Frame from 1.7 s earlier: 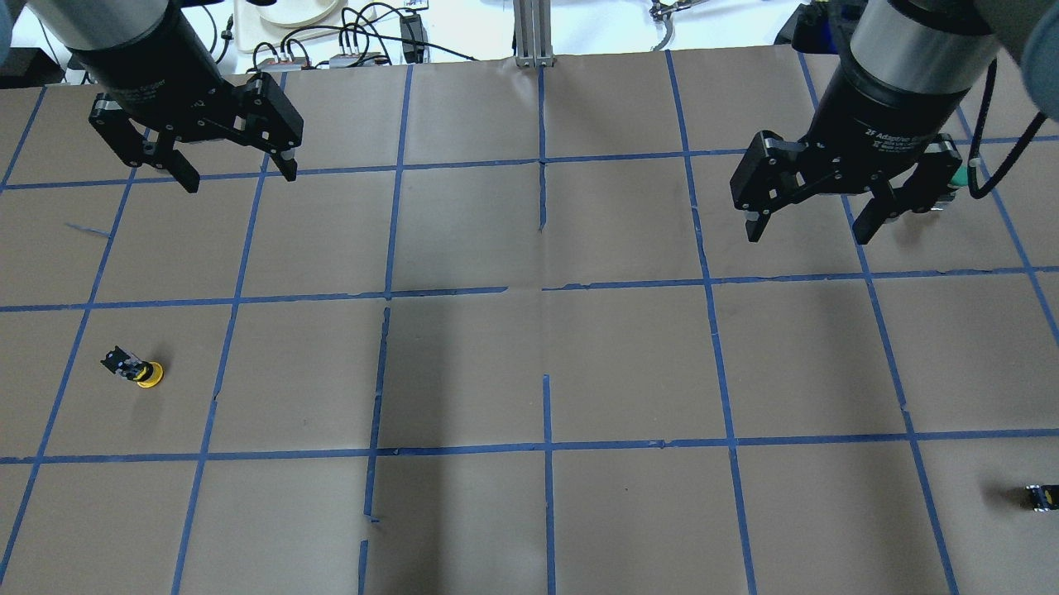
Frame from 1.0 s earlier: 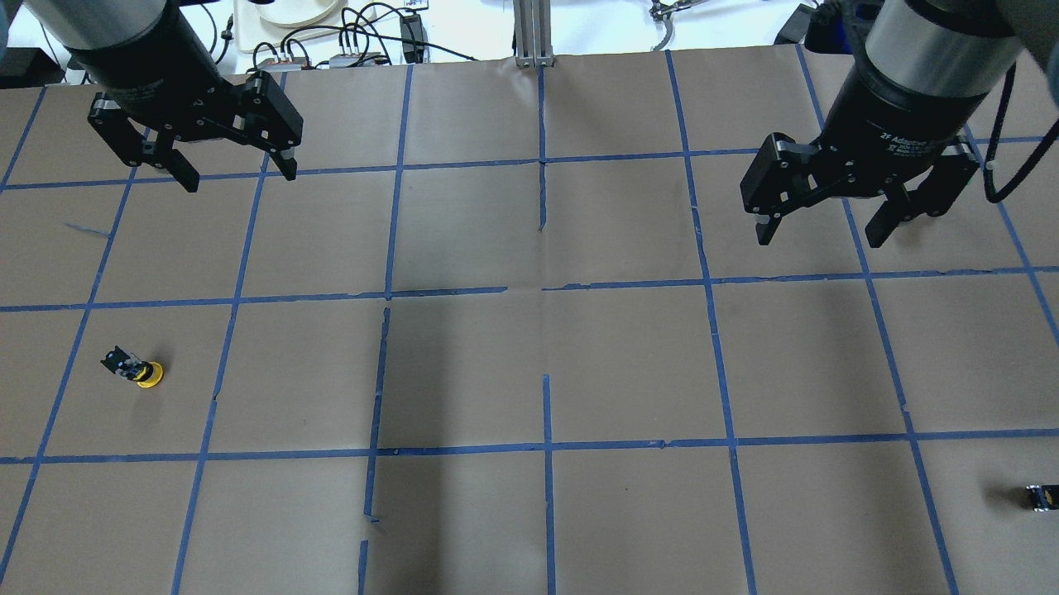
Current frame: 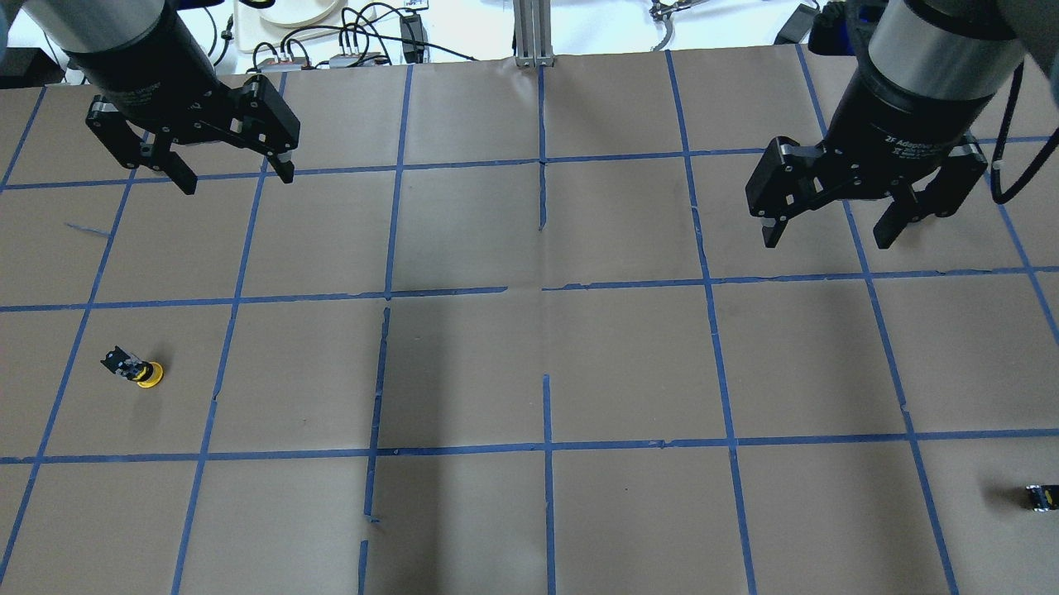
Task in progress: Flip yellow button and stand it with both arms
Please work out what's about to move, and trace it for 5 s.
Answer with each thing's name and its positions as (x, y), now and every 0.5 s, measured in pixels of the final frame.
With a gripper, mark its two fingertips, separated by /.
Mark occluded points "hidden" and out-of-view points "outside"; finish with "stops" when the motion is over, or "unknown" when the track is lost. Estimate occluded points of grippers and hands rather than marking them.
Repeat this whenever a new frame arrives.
robot's left gripper: (197, 187)/(286, 176) (191, 187)/(280, 177) (166, 216)/(251, 210) (71, 255)/(146, 256) (18, 315)/(78, 328) (44, 340)/(97, 365) (73, 359)/(121, 384) (80, 349)/(127, 375) (93, 348)/(136, 377) (102, 353)/(140, 382) (114, 360)/(134, 376)

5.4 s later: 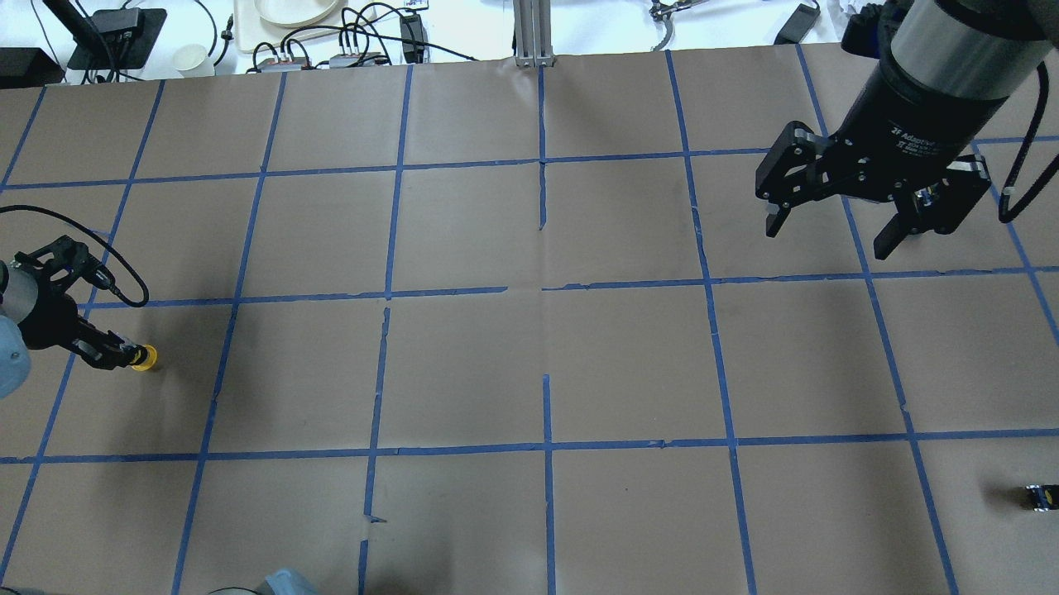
yellow push button: (131, 354) (161, 330) (229, 258) (321, 176) (391, 115) (430, 67) (462, 41) (475, 29) (490, 38) stops
robot's left gripper: (109, 345)/(127, 360) (130, 324)/(148, 335) (201, 264)/(217, 265) (304, 180)/(315, 167) (381, 126)/(389, 99) (416, 83)/(423, 48) (447, 61)/(451, 17) (462, 53)/(461, 5) (478, 64)/(476, 16) (484, 68)/(483, 20) (485, 68)/(484, 21)
robot's right gripper: (771, 229)/(870, 249) (718, 211)/(805, 248) (662, 160)/(726, 230) (648, 100)/(684, 191) (629, 79)/(659, 183) (617, 43)/(637, 152) (611, 3)/(621, 113) outside/(591, 103) outside/(563, 79) outside/(529, 95) outside/(526, 95)

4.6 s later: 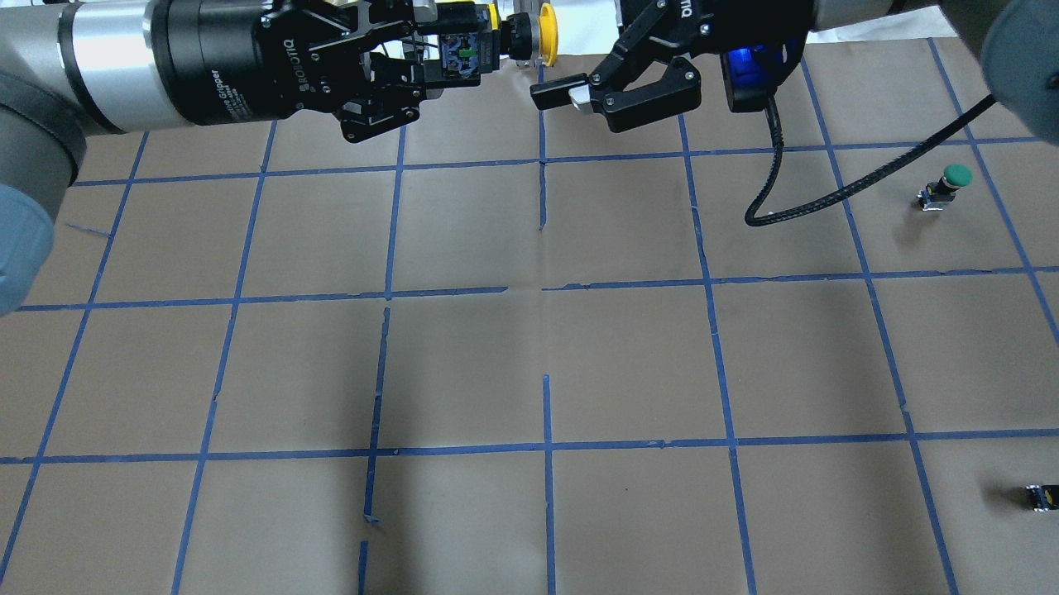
yellow push button: (495, 40) (496, 39) (496, 38) (500, 33) (583, 29) (690, 121) (802, 218) (914, 265) (969, 269) (997, 286) (1002, 302)
robot's left gripper: (485, 68)/(484, 20) (485, 68)/(484, 21) (486, 68)/(485, 21) (474, 92)/outside (472, 102)/outside (486, 162)/(513, 82) (450, 226)/(505, 178) (369, 267)/(440, 244) (269, 239)/(350, 232) (251, 211)/(334, 212) (249, 202)/(329, 209)
robot's right gripper: outside/(528, 96) outside/(526, 93) (511, 21)/(514, 67) (513, 19)/(516, 65) (585, 8)/(587, 53) (680, 88)/(694, 129) (781, 190)/(810, 209) (891, 243)/(916, 240) (953, 262)/(968, 247) (993, 286)/(997, 265) (1004, 306)/(1000, 283)

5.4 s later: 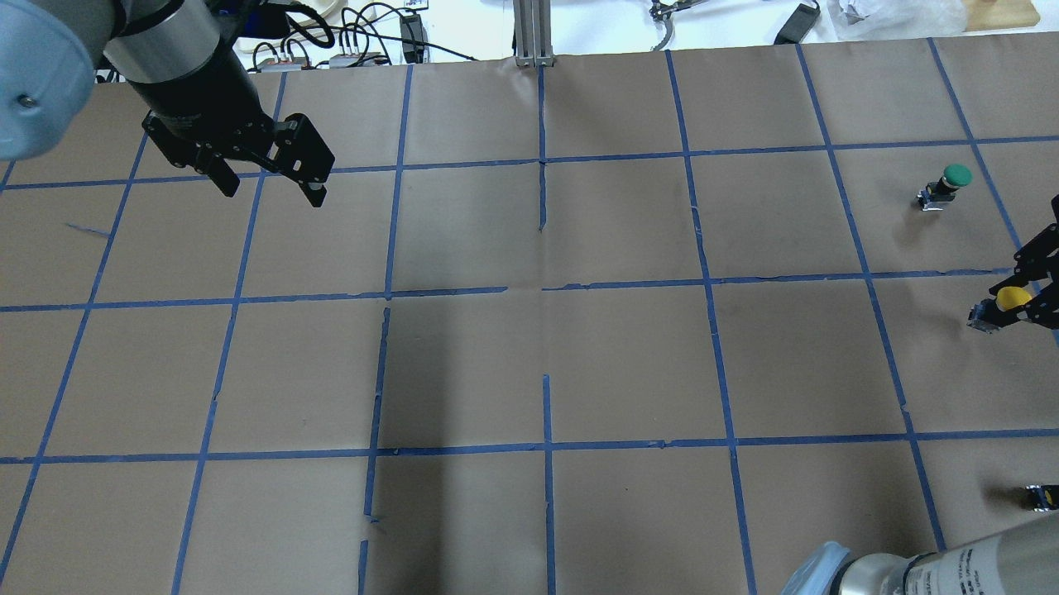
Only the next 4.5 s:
yellow push button: (999, 309) (990, 317) (985, 323) stops
robot's right gripper: (999, 314)/(994, 290) (991, 321)/(985, 298) (989, 327)/(981, 298) (1000, 333)/(986, 281) (1036, 300)/(1042, 247) (1008, 261)/(1056, 225) (917, 249)/(998, 243) (843, 234)/(944, 239) (787, 255)/(890, 263) (776, 247)/(876, 256)

